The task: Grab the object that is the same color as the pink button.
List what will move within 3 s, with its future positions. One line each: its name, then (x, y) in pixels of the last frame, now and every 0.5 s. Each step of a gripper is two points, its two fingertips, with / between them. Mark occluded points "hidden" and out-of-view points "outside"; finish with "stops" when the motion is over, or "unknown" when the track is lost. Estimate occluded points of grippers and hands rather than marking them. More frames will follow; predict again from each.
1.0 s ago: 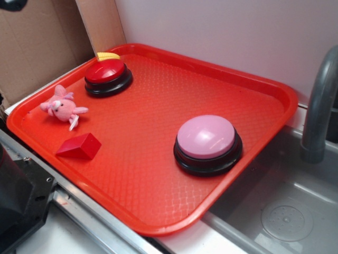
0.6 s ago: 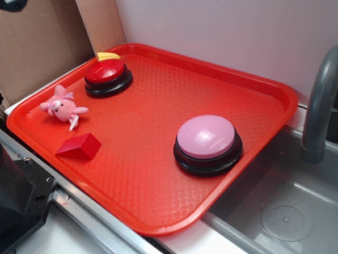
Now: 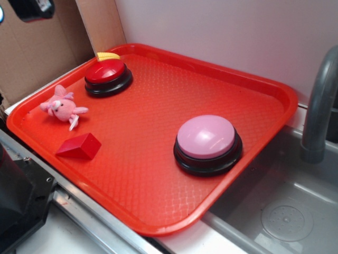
pink plush toy: (63, 107) (63, 107) (63, 107) (63, 107) (61, 104) (58, 94) (66, 58)
robot's right gripper: outside/(41, 19) (18, 59)/(63, 47) (34, 93)/(74, 79) (49, 112)/(84, 97) (53, 119)/(82, 106) (54, 105)/(77, 95) (69, 64)/(96, 59)

